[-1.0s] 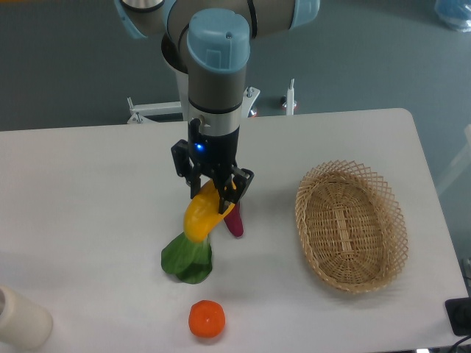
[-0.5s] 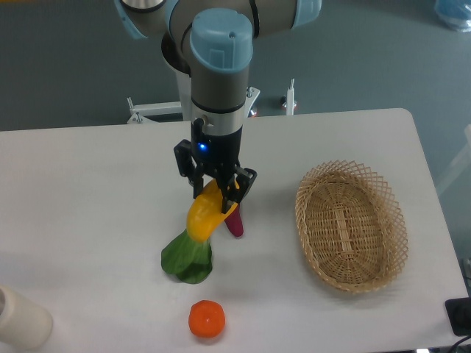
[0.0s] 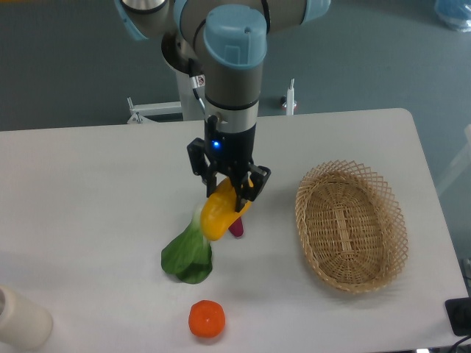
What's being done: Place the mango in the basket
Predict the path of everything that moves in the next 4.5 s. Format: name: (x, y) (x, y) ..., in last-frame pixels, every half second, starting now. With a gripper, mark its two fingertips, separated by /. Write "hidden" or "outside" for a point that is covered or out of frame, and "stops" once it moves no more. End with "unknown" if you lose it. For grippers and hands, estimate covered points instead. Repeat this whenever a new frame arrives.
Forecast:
yellow mango: (224, 209) (277, 199) (337, 193) (333, 206) (329, 204) (324, 201) stops
gripper: (238, 207)/(213, 195) (290, 198)/(264, 186) (358, 190)/(331, 181) (347, 207)/(324, 197) (345, 205)/(322, 194) (338, 201)/(317, 190) (333, 200)/(311, 188) (344, 202)/(309, 185) (349, 203)/(313, 186) (368, 200)/(329, 184)

